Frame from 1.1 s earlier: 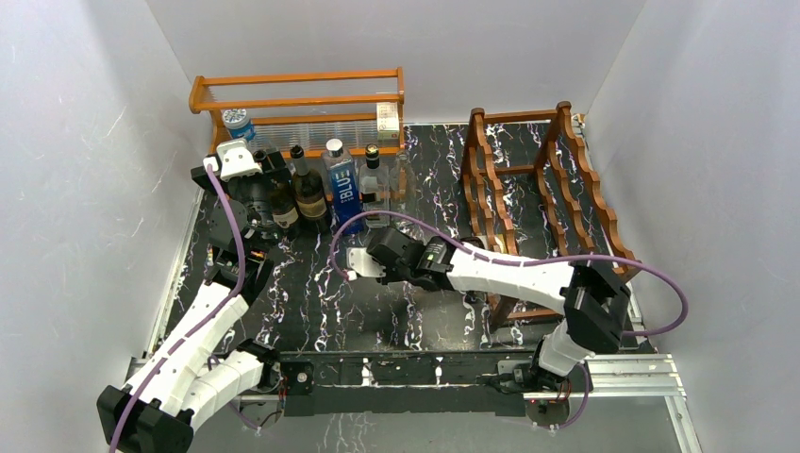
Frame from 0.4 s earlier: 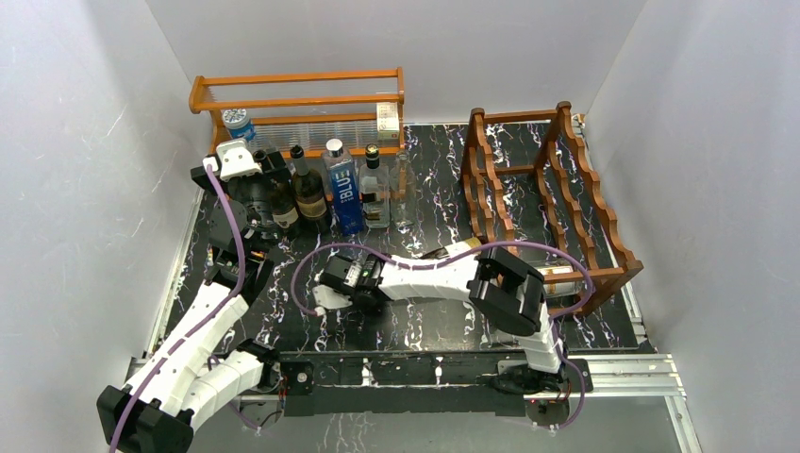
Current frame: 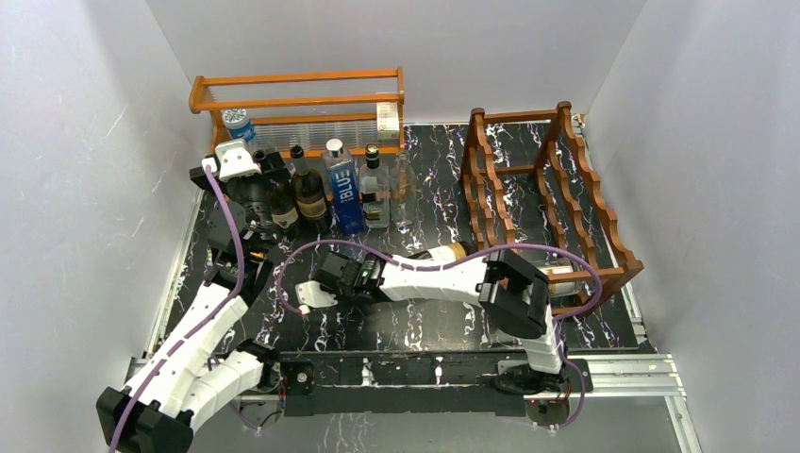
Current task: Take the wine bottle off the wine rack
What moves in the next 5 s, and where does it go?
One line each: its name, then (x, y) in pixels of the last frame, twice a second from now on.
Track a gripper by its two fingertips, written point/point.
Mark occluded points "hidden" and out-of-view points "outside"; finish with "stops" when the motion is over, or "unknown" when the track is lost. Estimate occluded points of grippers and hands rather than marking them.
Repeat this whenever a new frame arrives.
brown wine bottle with gold cap: (431, 257) (401, 270) (390, 246) (380, 235) (368, 225) (359, 218) (360, 215) (364, 212) stops
robot's left gripper: (218, 152)/(265, 139) (216, 152)/(264, 139) (216, 152)/(264, 139) (216, 152)/(264, 139) (215, 151)/(264, 139) (215, 151)/(263, 138) (214, 151)/(262, 138) (214, 151)/(262, 138) (214, 151)/(262, 138) (221, 153)/(268, 140) (180, 112)/(235, 96)
robot's right gripper: (360, 291)/(357, 278) (336, 267)/(336, 251) (342, 233)/(346, 218) (340, 217)/(344, 202) (333, 197)/(338, 184) (328, 189)/(335, 176) (340, 189)/(348, 177) (339, 175)/(359, 150) (348, 184)/(373, 149) (416, 170)/(456, 148) (544, 134)/(594, 133)

